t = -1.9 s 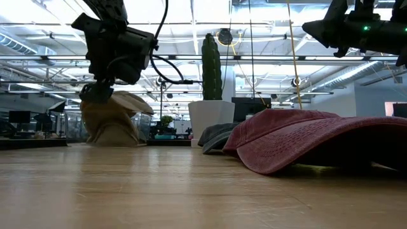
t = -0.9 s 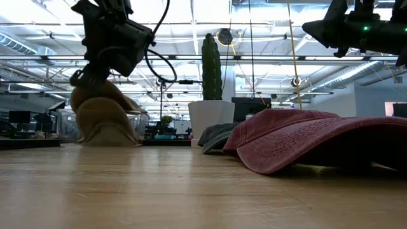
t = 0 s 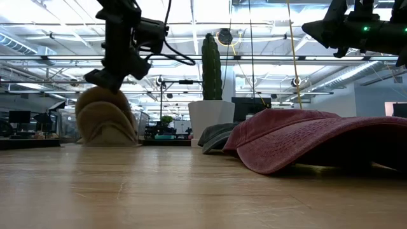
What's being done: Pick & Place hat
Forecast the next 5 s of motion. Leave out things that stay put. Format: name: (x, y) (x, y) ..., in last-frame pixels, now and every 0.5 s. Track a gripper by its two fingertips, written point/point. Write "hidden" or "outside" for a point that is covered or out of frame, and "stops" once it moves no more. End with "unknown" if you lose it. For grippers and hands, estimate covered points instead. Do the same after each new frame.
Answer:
brown baseball cap: (105, 109) (100, 114) (101, 104) (101, 106) (99, 116) (99, 122) (99, 123) (99, 118) stops
robot's left gripper: (116, 93)/(114, 94) (109, 99)/(107, 100) (106, 81)/(105, 82) (106, 84)/(105, 84) (107, 102)/(107, 102) (100, 111)/(100, 111) (106, 112)/(103, 116) (104, 91)/(101, 94) (102, 94)/(99, 98) (106, 96)/(104, 100) (100, 92)/(94, 103)

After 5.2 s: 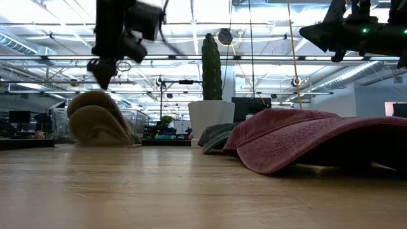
brown baseball cap: (99, 114) (99, 114) (100, 117) (99, 123) (95, 123) (94, 118) stops
robot's left gripper: (106, 77)/(102, 89) (113, 77)/(116, 77) (107, 105)/(108, 105) (108, 126)/(108, 126) (106, 123)/(106, 123) (120, 81)/(121, 81) (151, 58)/(151, 58) (172, 35)/(172, 34) (171, 21)/(170, 17) (172, 28)/(172, 26) (172, 24)/(172, 23)
robot's right gripper: (299, 32)/(300, 32) (299, 33)/(299, 33) (298, 34)/(298, 34) (298, 35)/(298, 35) (298, 35)/(298, 36) (298, 35)/(298, 35) (297, 36)/(297, 36) (281, 41)/(281, 41) (263, 49)/(263, 49) (258, 48)/(258, 48) (244, 48)/(244, 48)

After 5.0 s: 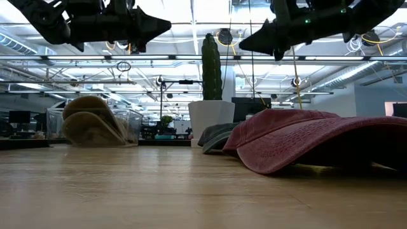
dark gray baseball cap: (230, 138) (230, 138) (230, 138) (230, 138) (230, 138) (230, 138) (230, 138) (230, 138) (228, 138) (228, 137) (243, 130)
robot's left gripper: (172, 24)/(172, 23) (167, 29)/(167, 28) (156, 21)/(155, 19) (151, 11)/(150, 8) (153, 8)/(152, 5) (154, 0)/outside outside outside stops
robot's right gripper: (244, 48)/(244, 48) (243, 60)/(243, 60) (232, 90)/(233, 90) (243, 104)/(243, 104) (237, 101)/(237, 100) (242, 110)/(243, 111) (246, 118)/(247, 118) (242, 117)/(243, 117) (239, 123)/(239, 123) (241, 121)/(241, 121) (238, 84)/(238, 84)

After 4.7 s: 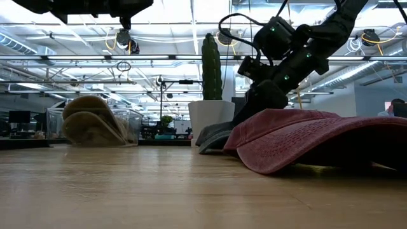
dark gray baseball cap: (228, 137) (252, 125) (276, 112) (298, 106) (308, 124) (300, 120) (294, 116) (294, 123) (295, 123) (296, 122) (306, 120)
robot's right gripper: (239, 117)/(239, 117) (251, 67)/(251, 67) (275, 65)/(275, 65) (288, 87)/(288, 87) (299, 105)/(299, 105) (288, 93)/(288, 93) (289, 89)/(289, 88) (282, 86)/(283, 85) (280, 91)/(280, 85) (286, 102)/(286, 94) (304, 101)/(304, 99)

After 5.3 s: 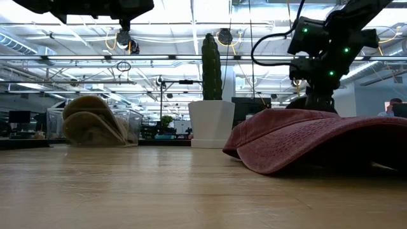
robot's right gripper: (311, 97)/(311, 96) (318, 109)/(318, 109) (315, 113)/(315, 112) (314, 103)/(314, 97) (312, 102)/(316, 97) (306, 92)/(311, 92) (302, 98)/(307, 99) (311, 107)/(314, 107) (315, 110)/(316, 110) (315, 113)/(316, 113) (307, 104)/(308, 105)

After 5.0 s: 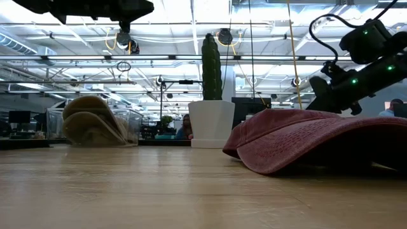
dark green visor cap: hidden hidden hidden hidden hidden hidden hidden hidden hidden (351, 109) (309, 89)
robot's right gripper: (307, 104)/(308, 105) (293, 85)/(293, 85) (288, 61)/(288, 61) (276, 68)/(276, 68) (309, 67)/(307, 71) (382, 92)/(373, 98) outside outside outside (350, 88)/(349, 88) (314, 84)/(314, 84)

